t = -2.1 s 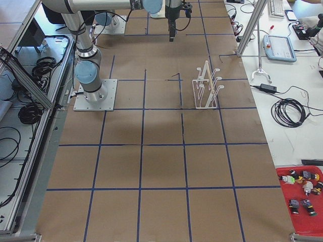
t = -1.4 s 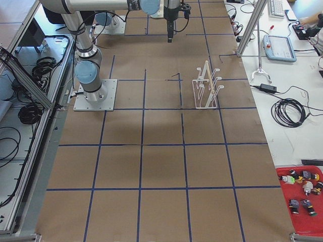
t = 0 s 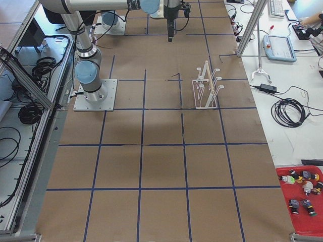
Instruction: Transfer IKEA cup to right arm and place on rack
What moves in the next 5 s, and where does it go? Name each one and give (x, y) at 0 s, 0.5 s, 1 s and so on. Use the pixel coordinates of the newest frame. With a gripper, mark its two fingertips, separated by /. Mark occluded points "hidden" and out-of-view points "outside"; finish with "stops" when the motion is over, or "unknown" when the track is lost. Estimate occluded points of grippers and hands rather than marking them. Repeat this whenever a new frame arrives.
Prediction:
robot's left gripper: outside outside outside outside/(173, 4) (173, 5)/(173, 10) (171, 8)/(171, 13) (170, 8)/(171, 12) (172, 9)/(172, 9) outside outside outside
robot's right gripper: (170, 32)/(170, 42) (172, 31)/(173, 41) (178, 29)/(179, 40) (184, 25)/(185, 37) (188, 17)/(186, 32) (187, 15)/(182, 30) (185, 15)/(179, 29) stops

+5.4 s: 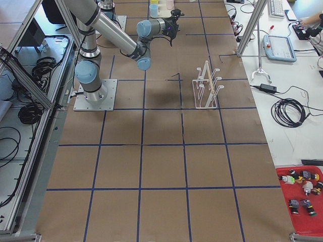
white cup: hidden hidden (189, 4) (187, 6) (186, 8) (185, 10) stops
robot's left gripper: outside outside (185, 2)/(185, 2) (181, 9)/(181, 9) stops
robot's right gripper: (184, 16)/(180, 30) (184, 17)/(179, 30) (183, 17)/(178, 30) (181, 11)/(175, 23) (184, 8)/(178, 21) (186, 8)/(180, 21) (189, 6)/(183, 19) (190, 7)/(184, 19) (191, 6)/(184, 19) stops

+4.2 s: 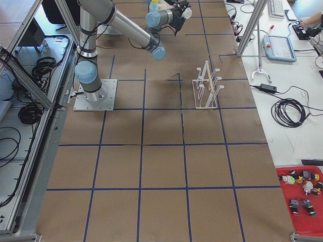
white cup: (185, 12) (185, 11) (185, 11) (185, 11) (185, 11) (186, 11) (194, 16) (206, 24) (218, 31) (219, 41) (219, 52)
robot's left gripper: (180, 9)/(179, 9) (180, 9)/(179, 9) (180, 9)/(179, 9) (180, 9)/(180, 9) (181, 9)/(180, 8) (184, 7)/(177, 5) outside outside outside outside outside
robot's right gripper: (191, 6)/(185, 19) (191, 7)/(185, 19) (192, 6)/(186, 18) (192, 7)/(187, 17) (192, 7)/(187, 16) (192, 7)/(187, 16) (200, 9)/(196, 19) (215, 14)/(212, 26) (224, 26)/(224, 37) (229, 37)/(231, 46) (229, 52)/(232, 61)

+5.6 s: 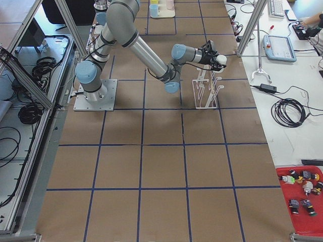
white cup: (219, 63) (217, 67) (216, 71) (216, 74) stops
light blue cup: (154, 11) (154, 11) (154, 11) (154, 11) (154, 11) (154, 11) (154, 11) (154, 11) (154, 10) (153, 9) (156, 2)
robot's left gripper: outside outside outside outside outside outside (158, 4)/(157, 9) (157, 7)/(156, 13) (155, 9)/(155, 13) (154, 11)/(154, 11) (155, 4)/(155, 4)
robot's right gripper: (225, 58)/(227, 66) (223, 60)/(225, 68) (222, 58)/(224, 70) (223, 57)/(226, 69) (223, 52)/(226, 64) (218, 26)/(222, 40) (205, 12)/(207, 28) (199, 11)/(197, 27) (198, 10)/(193, 24) (196, 7)/(190, 21) (196, 7)/(191, 21)

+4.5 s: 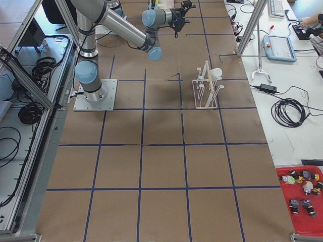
light blue cup: (153, 9) (156, 2) hidden hidden hidden (191, 1) (190, 3) (188, 8) (186, 12) (185, 15) (184, 16)
robot's left gripper: (154, 11)/(154, 11) (155, 3)/(155, 4) outside outside outside outside outside (182, 10)/(182, 10) (180, 13)/(180, 13) (180, 16)/(180, 16) (180, 16)/(180, 16)
robot's right gripper: (196, 7)/(190, 21) (196, 7)/(191, 21) (196, 8)/(191, 22) (190, 13)/(184, 26) (183, 15)/(177, 27) (183, 15)/(177, 28) (183, 15)/(177, 27) (184, 13)/(178, 26) (185, 13)/(179, 26) (186, 12)/(180, 24) (188, 11)/(182, 24)

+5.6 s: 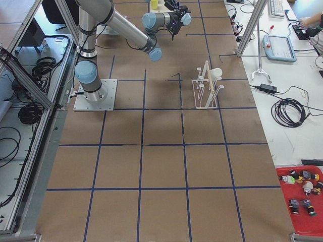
light blue cup: (184, 18) (184, 18) (185, 18) (185, 18) (188, 19) (193, 24) (201, 31) (208, 39) (214, 52) (220, 64) (225, 76)
robot's left gripper: (180, 16)/(179, 16) (180, 15)/(179, 15) (180, 15)/(179, 15) (182, 15)/(177, 14) (187, 7)/(180, 5) (191, 2)/(189, 1) outside outside outside outside outside
robot's right gripper: (191, 12)/(184, 24) (191, 13)/(185, 24) (191, 13)/(186, 22) (191, 13)/(186, 22) (192, 13)/(188, 22) (200, 19)/(195, 28) (209, 25)/(205, 36) (214, 32)/(212, 44) (219, 46)/(218, 57) (228, 58)/(228, 67) (232, 72)/(233, 80)

